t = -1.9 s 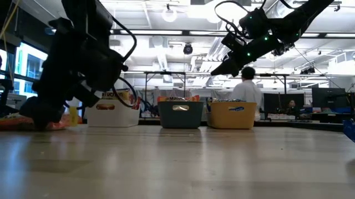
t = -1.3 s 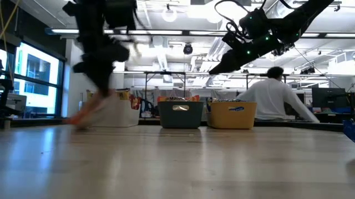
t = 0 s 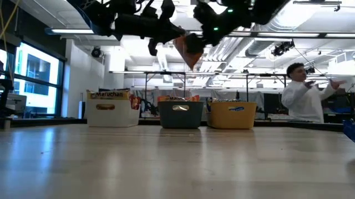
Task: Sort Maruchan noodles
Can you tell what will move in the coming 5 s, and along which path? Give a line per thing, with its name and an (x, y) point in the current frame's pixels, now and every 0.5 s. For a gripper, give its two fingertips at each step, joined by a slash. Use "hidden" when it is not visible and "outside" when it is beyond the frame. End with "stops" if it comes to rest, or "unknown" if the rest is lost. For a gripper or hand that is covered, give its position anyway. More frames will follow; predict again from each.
orange Maruchan ramen packet: (189, 50) (186, 50) (187, 51) (188, 51) (194, 51) (204, 52) (212, 58) stops
robot's left gripper: (184, 33)/(184, 33) (184, 33)/(184, 33) (184, 33)/(184, 33) (185, 32)/(186, 29) (177, 31)/(179, 27) (162, 62)/(163, 62) (163, 92)/(167, 89) (162, 103)/(167, 100) (162, 105)/(168, 102) (163, 108)/(167, 106) (167, 104)/(167, 104)
robot's right gripper: (187, 51)/(198, 44) (184, 49)/(193, 43) (186, 47)/(189, 45) (188, 47)/(190, 46) (190, 49)/(192, 48) (205, 50)/(205, 49) (213, 55)/(213, 54) stops

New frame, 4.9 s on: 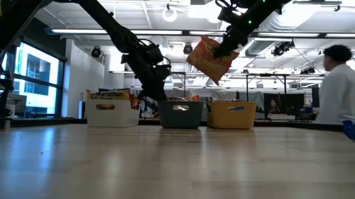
orange Maruchan ramen packet: (212, 59) (212, 59) (211, 59) (211, 59) (203, 72) (186, 85) (187, 99) (186, 102) stops
robot's left gripper: (166, 104)/(167, 104) (165, 106)/(166, 105) (162, 107)/(166, 104) (164, 108)/(164, 108) (170, 93)/(170, 93) (173, 90)/(173, 90) (172, 90)/(172, 90) (174, 90)/(174, 90) (171, 93)/(171, 93) (170, 91)/(170, 91) (169, 90)/(171, 90)
robot's right gripper: (214, 57)/(214, 56) (213, 56)/(213, 56) (213, 56)/(213, 56) (213, 56)/(213, 56) (205, 67)/(205, 67) (188, 81)/(188, 81) (187, 98)/(187, 97) (188, 102)/(187, 101) (187, 101)/(186, 99) (185, 98)/(185, 96) (187, 84)/(187, 83)

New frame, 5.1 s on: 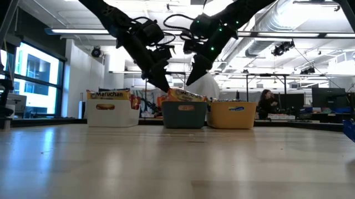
blue Maruchan ramen packet: (352, 130) (352, 130) (352, 130) (352, 130) (352, 130) (352, 130) (352, 130) (338, 132) (319, 132) (289, 128) (283, 128)
robot's left gripper: (168, 91)/(170, 91) (158, 80)/(159, 80) (156, 78)/(157, 77) (157, 76)/(158, 76) (159, 73)/(160, 72) (163, 70)/(163, 70) (164, 66)/(164, 66) (164, 67)/(164, 66) (164, 66)/(164, 66) (176, 54)/(176, 53) (218, 83)/(219, 78)
robot's right gripper: (187, 84)/(187, 84) (187, 76)/(187, 76) (199, 104)/(199, 104) (188, 99)/(188, 99) (207, 90)/(207, 90) (340, 97)/(340, 97) outside outside (343, 135)/(343, 135) (292, 114)/(292, 114) (312, 100)/(312, 100)

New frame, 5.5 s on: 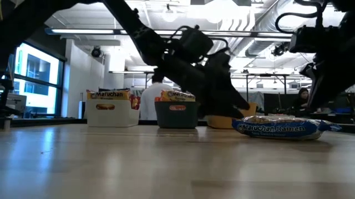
blue Maruchan ramen packet: (283, 128) (283, 128) (283, 127) (282, 126) (282, 122) (283, 119) (283, 118) (283, 123) (284, 125) stops
robot's left gripper: (242, 115)/(247, 107) (248, 118)/(252, 112) (249, 117)/(252, 114) (249, 118)/(250, 117) (252, 131)/(253, 129) (252, 131)/(253, 130) (251, 131)/(252, 131) (252, 132)/(252, 131) (252, 131)/(252, 131) (251, 130)/(251, 130) (251, 128)/(251, 127)
robot's right gripper: (311, 108)/(311, 108) outside outside (326, 136)/(329, 139) (307, 119)/(319, 133) (310, 105)/(321, 119) (304, 97)/(314, 112) (311, 102)/(321, 116) (300, 102)/(309, 119) (295, 108)/(308, 126) (288, 112)/(301, 129)

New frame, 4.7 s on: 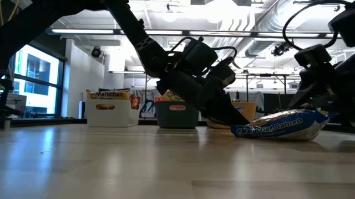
blue Maruchan ramen packet: (282, 125) (282, 126) (274, 124) (256, 121) (255, 125) (254, 125) (253, 124) (252, 124) (252, 124) stops
robot's left gripper: (250, 129)/(250, 129) (251, 127)/(251, 127) (245, 113)/(245, 110) (210, 70)/(210, 67) (179, 69)/(179, 67) (180, 98)/(180, 95) (181, 99)/(180, 96) (182, 100)/(182, 98) (182, 100)/(183, 98) (191, 120)/(195, 110) (205, 118)/(209, 104)
robot's right gripper: (290, 107)/(303, 124) (286, 115)/(296, 128) (284, 115)/(285, 117) (250, 81)/(250, 83) (259, 79)/(260, 83) (244, 110)/(247, 118) (241, 123)/(241, 129) (234, 117)/(234, 117) (237, 99)/(237, 100) (267, 113)/(269, 121) (268, 120)/(270, 127)

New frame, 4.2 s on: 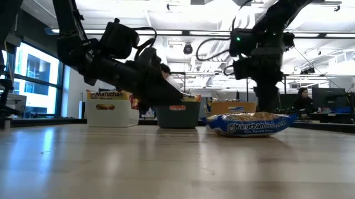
blue Maruchan ramen packet: (251, 124) (250, 124) (249, 124) (247, 124) (248, 124) (248, 124) (248, 123) (246, 119) (245, 115) (241, 109) (234, 102)
robot's left gripper: (182, 102)/(183, 98) (205, 115)/(209, 103) (195, 119)/(199, 106) (206, 118)/(209, 109) (216, 127)/(219, 118) (222, 125)/(224, 117) (223, 122)/(223, 122) (223, 104)/(223, 104) (226, 98)/(226, 98) (230, 89)/(230, 89) (227, 83)/(227, 83)
robot's right gripper: (259, 106)/(259, 110) (261, 112)/(263, 119) (266, 120)/(268, 126) (259, 116)/(260, 122) (255, 114)/(256, 120) (254, 115)/(254, 120) (253, 115)/(254, 120) (252, 101)/(253, 111) (245, 83)/(240, 97) (247, 93)/(242, 110) (239, 105)/(238, 108)

